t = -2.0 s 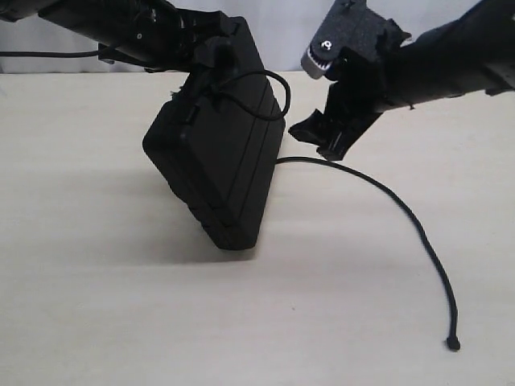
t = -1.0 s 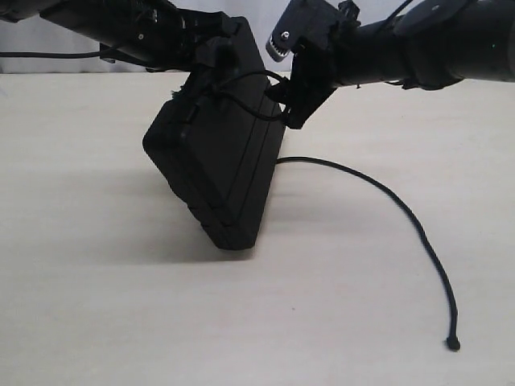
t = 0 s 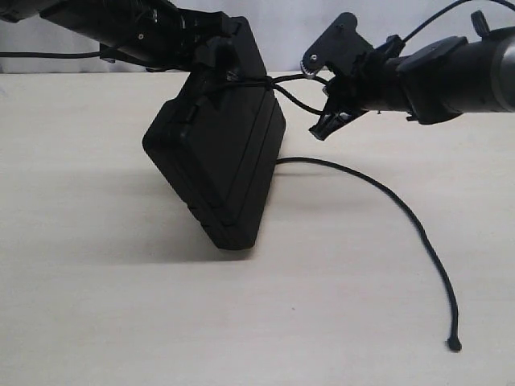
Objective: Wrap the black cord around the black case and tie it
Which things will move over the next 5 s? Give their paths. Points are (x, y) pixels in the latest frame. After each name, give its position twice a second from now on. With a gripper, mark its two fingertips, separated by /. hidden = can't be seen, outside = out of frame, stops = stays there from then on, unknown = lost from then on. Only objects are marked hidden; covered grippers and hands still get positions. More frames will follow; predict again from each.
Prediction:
black plastic case: (218, 141) (216, 141) (214, 141) (206, 144) (195, 157) (184, 175) stops
black cord: (326, 168) (325, 170) (324, 172) (321, 174) (315, 182) (308, 194) (308, 194) (308, 195) (308, 195) (309, 201) (309, 201)
robot's left gripper: (201, 61)/(218, 58) (198, 62)/(214, 58) (194, 66)/(210, 62) (176, 84)/(218, 78) (151, 89)/(214, 94) (141, 83)/(205, 96) (119, 45)/(182, 77) (145, 117)/(169, 172) (185, 125)/(207, 172) (197, 158)/(199, 164) (197, 162)/(198, 164)
robot's right gripper: (326, 91)/(328, 88) (322, 108)/(325, 105) (313, 114)/(316, 111) (306, 116)/(309, 113) (300, 128)/(302, 126) (276, 132)/(279, 129) (266, 141)/(287, 121) (263, 123)/(298, 87) (403, 178)/(443, 148) (429, 238)/(473, 219) (430, 263)/(471, 245)

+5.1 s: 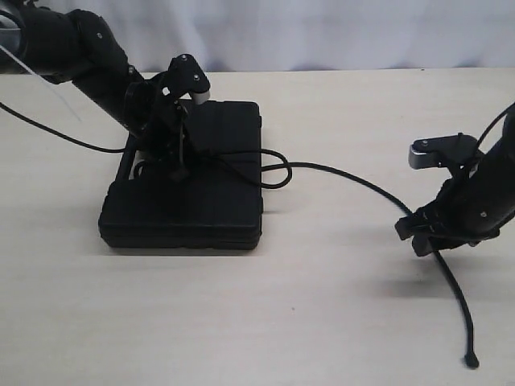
black plastic case: (184, 176) (183, 175) (196, 178) (213, 183) (219, 186) stops
black cord: (309, 201) (304, 198) (281, 156) (276, 132) (278, 125) (277, 121) (272, 125) (265, 134) (263, 135) stops
robot's left gripper: (198, 162)/(199, 164) (198, 157)/(199, 159) (199, 157)/(200, 160) (211, 129)/(212, 131) (220, 132)/(221, 134) (232, 128)/(233, 130) (229, 130)/(230, 133) (232, 134)/(234, 137) (222, 120)/(245, 152) (187, 73)/(221, 109) (246, 123)/(279, 161)
robot's right gripper: (413, 249)/(445, 241) (416, 251)/(420, 251) (386, 145)/(389, 147) (395, 113)/(397, 115) (394, 82)/(396, 85) (383, 73)/(385, 76) (368, 83)/(370, 86) (326, 116)/(328, 118) (319, 112)/(321, 115) stops

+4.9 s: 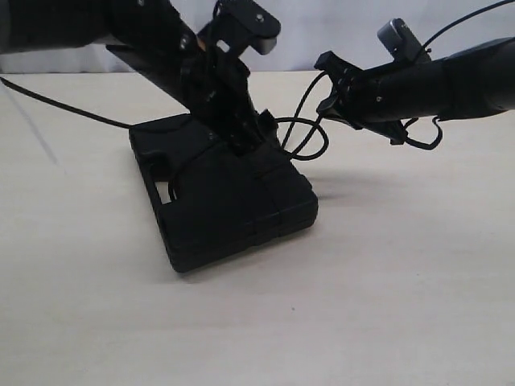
black cord: (261, 135) (261, 135) (261, 135) (261, 135) (261, 137) (259, 145) (251, 149) (232, 144) (195, 126) (191, 157) (215, 170)
robot's left gripper: (242, 109)/(278, 151) (249, 158)/(282, 190) (257, 162)/(290, 192) (270, 172)/(279, 180) (272, 175)/(273, 175) (272, 175)/(272, 176) (248, 178)/(249, 179) (118, 64)/(119, 64) outside outside (85, 173)/(85, 174)
robot's right gripper: (319, 110)/(322, 112) (319, 109)/(322, 112) (319, 109)/(321, 111) (319, 109)/(321, 111) (321, 110)/(323, 112) (310, 110)/(341, 125) (319, 137)/(359, 138) (345, 156)/(389, 154) stops

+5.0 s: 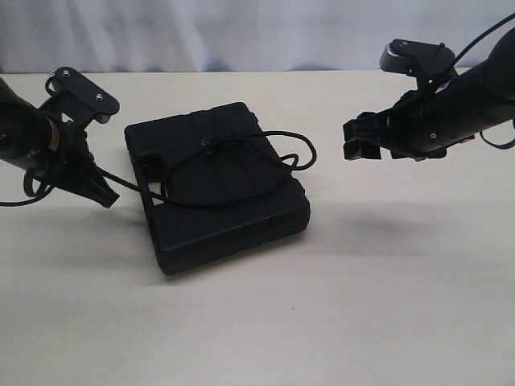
robot's left gripper: (85, 173)/(85, 174) (85, 139)/(132, 187) (34, 100)/(78, 122) outside outside outside outside outside stops
robot's right gripper: (345, 153)/(389, 153) (345, 151)/(389, 151) (381, 174)/(403, 170) (499, 222)/(503, 222) outside outside outside outside outside outside outside

